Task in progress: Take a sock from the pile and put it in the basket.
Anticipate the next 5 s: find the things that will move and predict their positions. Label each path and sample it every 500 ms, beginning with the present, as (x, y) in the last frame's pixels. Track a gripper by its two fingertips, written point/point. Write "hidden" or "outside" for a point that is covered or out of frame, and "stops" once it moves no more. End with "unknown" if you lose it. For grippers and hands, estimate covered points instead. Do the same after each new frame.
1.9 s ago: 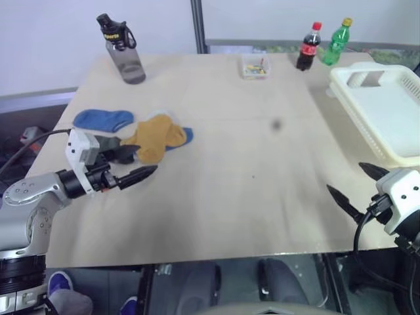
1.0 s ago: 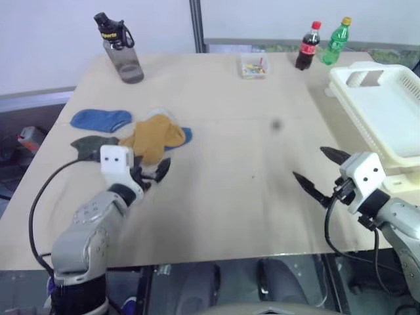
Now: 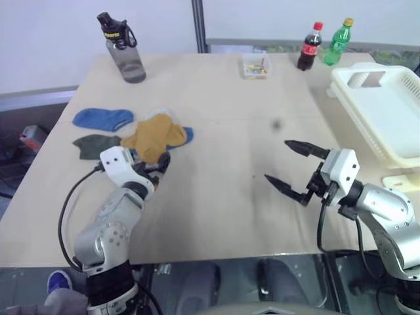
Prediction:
mustard yellow sock: (153, 137) (153, 137) (153, 137) (156, 136) (162, 137) (199, 159) (217, 174) (231, 186) (241, 183) (278, 193) (281, 196)
left gripper: (140, 156)/(168, 152) (140, 157)/(167, 154) (151, 155)/(159, 152) (152, 154)/(154, 154) (166, 154)/(169, 155) (210, 169)/(212, 171) (212, 176)/(213, 178) (202, 180)/(203, 182) (214, 182)/(215, 185) (245, 194)/(246, 197) (221, 159)/(232, 169)
right gripper: (264, 174)/(284, 142) (283, 176)/(302, 135) (285, 176)/(303, 134) (283, 178)/(300, 136) (282, 177)/(299, 136) (282, 177)/(300, 137) (269, 178)/(287, 146) (253, 180)/(271, 157) (265, 188)/(274, 180) (305, 197)/(309, 193) (301, 183)/(316, 167)

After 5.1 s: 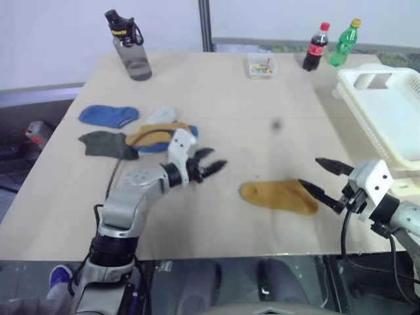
mustard yellow sock: (157, 135) (157, 135) (157, 135) (157, 135) (157, 135) (157, 135) (186, 136) (231, 143) (237, 141) (236, 142) (233, 142)
left gripper: (214, 150)/(227, 161) (175, 131)/(194, 137) (177, 133)/(182, 135) (172, 131)/(189, 134) (172, 130)/(192, 133) (178, 132)/(185, 133) (213, 133)/(216, 134) (255, 140)/(262, 143) (232, 132)/(247, 136) (201, 138)/(214, 142) (203, 138)/(212, 141)
right gripper: (298, 179)/(315, 159) (270, 172)/(284, 146) (270, 174)/(283, 148) (270, 174)/(284, 148) (270, 174)/(285, 148) (271, 174)/(286, 148) (275, 172)/(290, 147) (285, 166)/(302, 146) (283, 151)/(298, 140) (268, 147)/(280, 138) (268, 157)/(281, 145)

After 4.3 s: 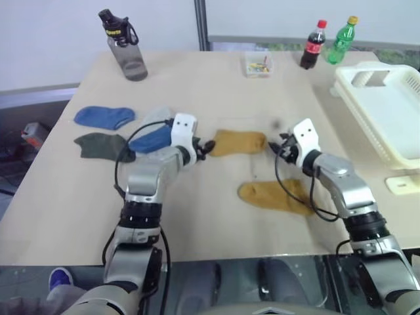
mustard yellow sock: (237, 142) (234, 142) (231, 142) (215, 134) (248, 156) (254, 152) (260, 149) (265, 146) (265, 146) (265, 146) (270, 155)
left gripper: (199, 138)/(215, 142) (202, 138)/(213, 141) (205, 138)/(211, 141) (194, 127)/(196, 129) (257, 157)/(259, 159) (272, 149)/(278, 153) (288, 141)/(297, 146) (302, 137)/(313, 144) (243, 144)/(252, 150) (236, 152)/(238, 154) (236, 152)/(246, 159)
right gripper: (268, 142)/(280, 135) (268, 153)/(280, 142) (268, 163)/(281, 150) (272, 173)/(286, 156) (289, 172)/(306, 157) (290, 171)/(307, 158) (291, 169)/(308, 158) (294, 166)/(312, 156) (286, 144)/(301, 137) (278, 145)/(289, 140) (287, 159)/(291, 156)

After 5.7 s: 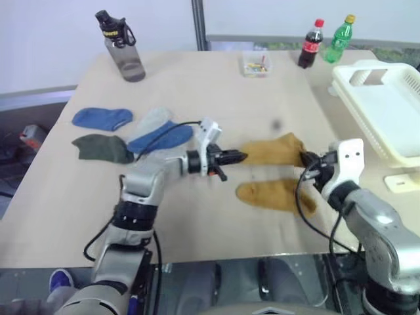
mustard yellow sock: (280, 196) (280, 196) (280, 196) (280, 196) (280, 196) (290, 198) (294, 199) (297, 201) (295, 200) (297, 203) (298, 205)
mustard yellow sock: (275, 151) (274, 188) (281, 195) (281, 195) (281, 195) (290, 196) (294, 198) (297, 199) (295, 199) (297, 201) (298, 204)
left gripper: (246, 154)/(247, 156) (246, 183)/(248, 186) (251, 184)/(256, 194) (248, 181)/(255, 193) (247, 180)/(255, 193) (284, 187)/(285, 191) (314, 194)/(315, 198) (315, 198)/(316, 201) (300, 198)/(303, 202) (276, 181)/(281, 193) (253, 164)/(258, 184)
right gripper: (300, 155)/(303, 152) (299, 195)/(302, 192) (306, 207)/(310, 204) (300, 204)/(303, 201) (294, 201)/(298, 198) (294, 201)/(297, 199) (300, 205)/(303, 201) (310, 208)/(327, 199) (317, 201)/(349, 188) (307, 202)/(327, 194) (298, 203)/(306, 200)

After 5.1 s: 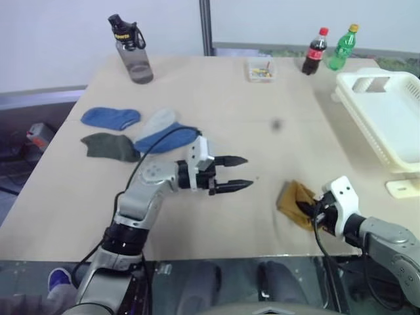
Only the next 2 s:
mustard yellow sock: (299, 205) (362, 120) (401, 115) (398, 121) (398, 121)
mustard yellow sock: (299, 204) (362, 119) (401, 114) (398, 120) (398, 120)
left gripper: (248, 161)/(253, 182) (266, 139)/(273, 161) (264, 125)/(274, 143) (257, 119)/(269, 134) (231, 126)/(243, 141)
right gripper: (296, 203)/(301, 201) (362, 121)/(366, 116) (406, 109)/(409, 105) (397, 114)/(406, 107) (318, 156)/(350, 142)

